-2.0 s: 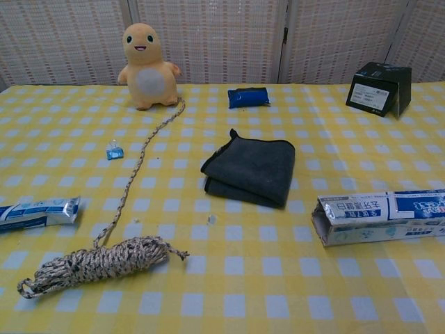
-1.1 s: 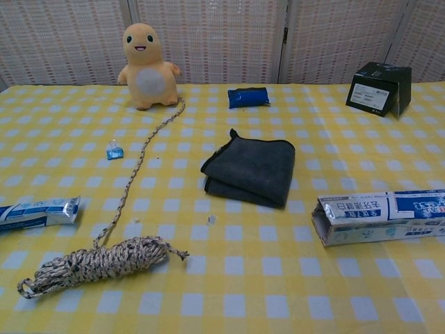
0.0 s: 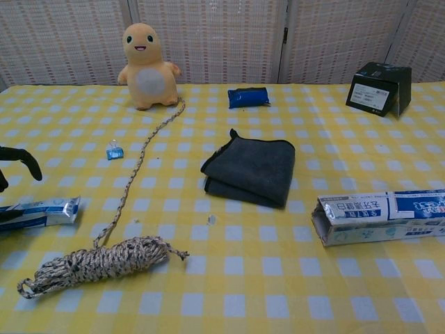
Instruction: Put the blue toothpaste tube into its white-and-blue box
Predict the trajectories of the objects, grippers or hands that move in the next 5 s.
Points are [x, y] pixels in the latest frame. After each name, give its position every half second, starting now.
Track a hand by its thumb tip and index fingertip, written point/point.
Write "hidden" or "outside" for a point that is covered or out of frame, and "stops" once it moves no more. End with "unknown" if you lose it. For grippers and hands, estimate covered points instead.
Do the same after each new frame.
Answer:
blue toothpaste tube: [15, 216] [15, 216] [15, 216] [15, 219] [14, 212] [28, 194] [56, 167] [37, 166] [32, 164] stops
left robot hand: [24, 212]/[40, 179] [44, 221]/[57, 191] [49, 224]/[64, 198] [55, 225]/[64, 203] [56, 215]/[63, 192] [51, 185]/[56, 159] [32, 147]/[40, 123] [11, 144]/[22, 120] stops
right robot hand: outside outside outside outside outside outside [444, 195]/[437, 134] [444, 221]/[400, 167] [433, 231]/[394, 182] [426, 235]/[388, 186] [422, 237]/[388, 196]

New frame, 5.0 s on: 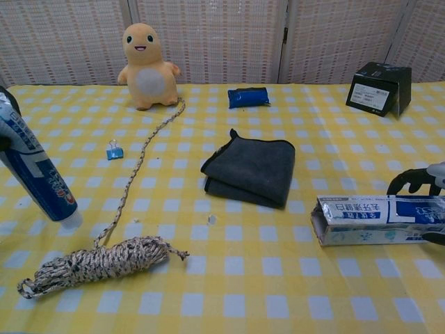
blue toothpaste tube: [31, 161] [30, 159] [26, 149] [25, 111] [38, 46] [64, 18] [98, 11] [130, 10] [155, 13] [159, 10] hidden
white-and-blue toothpaste box: [393, 219] [392, 223] [390, 217] [383, 193] [359, 160] [325, 139] [274, 134] [241, 132] [221, 132] [217, 113] [232, 82]
right robot hand: [422, 237]/[388, 196] [417, 238]/[393, 202] [414, 233]/[394, 197] [408, 214]/[393, 175] [382, 188]/[376, 141] [348, 175]/[348, 127] [298, 175]/[302, 127] [266, 175]/[270, 129] [246, 176]/[252, 130] [242, 163]/[250, 116] [253, 137]/[266, 90]

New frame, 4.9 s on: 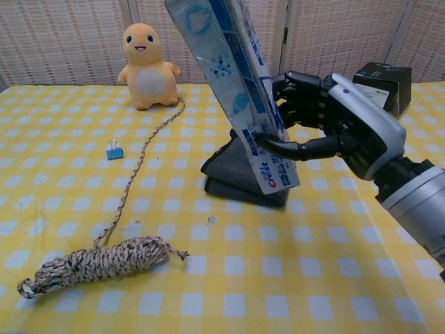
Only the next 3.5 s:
white-and-blue toothpaste box: [235, 82] [222, 80] [217, 82] [222, 92] [271, 128] [316, 180] [330, 213] [330, 229]
left robot hand: outside outside outside outside [52, 32]/[42, 0] [0, 90]/[4, 35] outside outside
right robot hand: [255, 138]/[268, 90] [243, 136]/[257, 86] [241, 137]/[253, 86] [248, 143]/[260, 92] [299, 169]/[300, 118] [342, 205]/[332, 159] [353, 231]/[337, 183] [360, 235]/[328, 159]

